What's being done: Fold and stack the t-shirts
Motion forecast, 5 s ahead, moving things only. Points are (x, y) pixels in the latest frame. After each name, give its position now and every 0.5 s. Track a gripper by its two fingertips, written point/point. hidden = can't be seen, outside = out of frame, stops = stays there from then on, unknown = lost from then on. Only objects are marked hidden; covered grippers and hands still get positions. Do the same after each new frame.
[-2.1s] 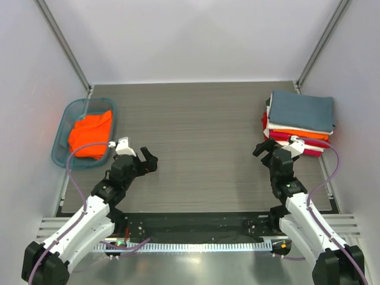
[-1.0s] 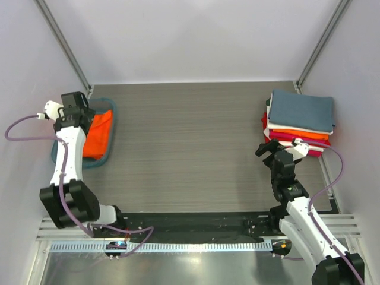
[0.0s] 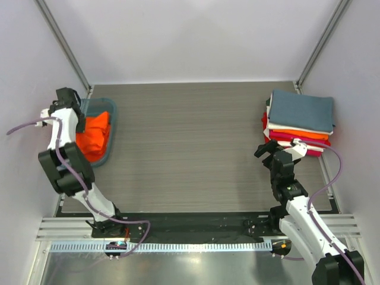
orange t-shirt: (92, 136) (127, 127) (208, 121) (217, 151) (217, 151) (217, 151) (217, 151) (218, 151) (205, 154) (191, 159) (191, 159)
robot's left gripper: (82, 130)/(82, 130) (106, 82)/(106, 82) (173, 90)/(174, 82) (160, 150)/(177, 141) (215, 170)/(231, 178) (229, 181)/(240, 188) (230, 191)/(236, 194) (209, 179)/(209, 179) (147, 159)/(147, 159) (134, 164)/(134, 164) (134, 165)/(134, 165)
robot's right gripper: (260, 146)/(276, 157) (260, 146)/(275, 157) (260, 146)/(275, 157) (256, 147)/(271, 156) (261, 146)/(275, 155) (272, 148)/(285, 160) (273, 149)/(286, 162) (269, 151)/(282, 162) (255, 140)/(267, 148) (242, 143)/(251, 149) (240, 150)/(247, 155)

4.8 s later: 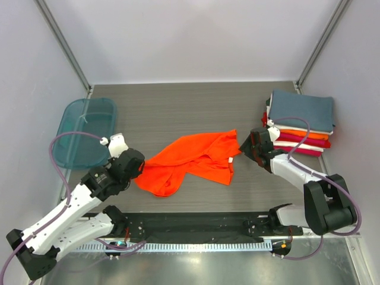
orange t-shirt: (191, 159) (191, 159) (191, 159) (197, 146) (199, 118) (206, 138) (210, 167) (200, 100) (197, 99) (199, 126) (200, 133)
robot's left gripper: (134, 166)/(134, 166) (136, 165)/(136, 165) (136, 165)/(136, 165) (136, 153)/(136, 153) (107, 99)/(107, 99) (69, 112)/(69, 112) (138, 119)/(138, 119) (108, 44)/(108, 44) (142, 121)/(142, 121) (143, 160)/(143, 160) (140, 163)/(140, 163)
robot's right gripper: (241, 147)/(250, 153) (239, 148)/(245, 152) (239, 151)/(239, 151) (242, 113)/(242, 113) (281, 63)/(281, 63) (365, 103)/(365, 103) (277, 80)/(277, 80) (287, 17)/(287, 17) (260, 118)/(260, 118) (258, 150)/(258, 150) (258, 150)/(258, 150)

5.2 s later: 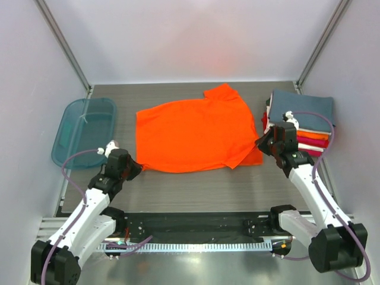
orange t-shirt: (200, 132) (199, 130) (198, 130) (197, 129) (197, 129) (196, 128) stops
robot's left gripper: (141, 166)/(141, 166) (138, 160)/(138, 160) (139, 159)/(139, 159) (140, 158)/(140, 158) (138, 155)/(138, 155) (138, 155)/(138, 155) (138, 157)/(138, 157) (139, 155)/(139, 155) (137, 152)/(137, 152) (138, 151)/(138, 151) (135, 147)/(139, 142)
robot's right gripper: (257, 142)/(257, 142) (253, 128)/(253, 128) (251, 121)/(251, 121) (249, 118)/(249, 118) (246, 116)/(246, 116) (244, 115)/(244, 115) (242, 114)/(242, 114) (241, 112)/(241, 112) (242, 111)/(242, 111) (243, 110)/(243, 110) (236, 105)/(247, 111)

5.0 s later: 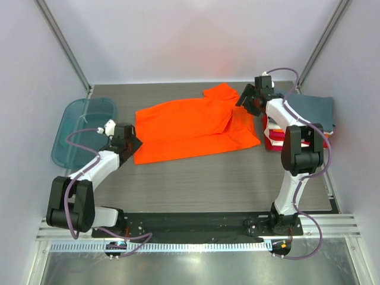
orange t-shirt: (195, 126) (195, 126) (195, 126) (196, 127) (199, 129) (200, 131) (200, 132) (195, 120) (196, 145) (195, 150) (195, 150)
robot's left gripper: (135, 147)/(139, 142) (133, 151)/(139, 143) (139, 166)/(144, 159) (139, 167)/(142, 159) (136, 169)/(140, 161) (135, 166)/(137, 160) (137, 161)/(137, 161) (125, 140)/(125, 140) (129, 174)/(129, 174) (122, 185)/(127, 169) (120, 144)/(133, 130)
robot's right gripper: (236, 105)/(247, 111) (246, 125)/(255, 132) (251, 140)/(258, 149) (256, 141)/(256, 142) (259, 151)/(259, 151) (258, 157)/(258, 157) (258, 157)/(258, 157) (259, 126)/(259, 126) (260, 167)/(260, 167) (264, 164)/(269, 173) (255, 124)/(263, 129)

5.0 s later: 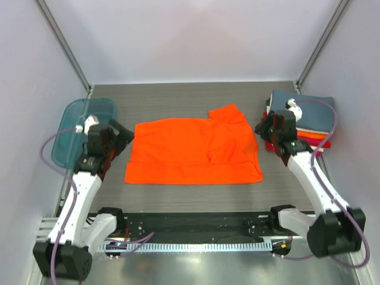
robot's left gripper: (120, 147)/(132, 133) (129, 127)/(141, 116) (133, 120)/(144, 109) (133, 120)/(144, 111) (134, 124)/(144, 116) (140, 123)/(142, 121) (138, 124)/(138, 124) (138, 117)/(138, 117) (131, 116)/(139, 110) (138, 115)/(145, 111) (141, 116)/(145, 113)
robot's right gripper: (256, 126)/(265, 132) (237, 104)/(246, 107) (231, 101)/(239, 103) (229, 105)/(233, 106) (231, 104)/(234, 104) (232, 104)/(233, 104) (235, 103)/(235, 103) stops

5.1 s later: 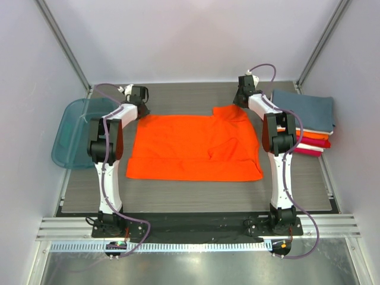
orange t-shirt: (196, 147) (196, 147) (195, 147) (195, 148) (195, 150) (195, 151) (194, 154) (194, 157) (195, 159) stops
robot's left gripper: (142, 116)/(145, 114) (143, 115)/(143, 115) (140, 114)/(140, 114) (137, 119)/(137, 119) (138, 116)/(138, 116) (141, 115)/(141, 115) (142, 115)/(142, 115) (141, 121)/(141, 121) (142, 123)/(142, 123) (140, 125)/(140, 125) (140, 133)/(142, 132)
robot's right gripper: (237, 103)/(237, 103) (238, 105)/(238, 105) (241, 102)/(241, 102) (245, 105)/(245, 105) (248, 114)/(248, 114) (248, 123)/(248, 123) (248, 130)/(248, 130) (250, 137)/(250, 138) (252, 146)/(253, 146) (254, 151)/(254, 151) (252, 162)/(257, 166)

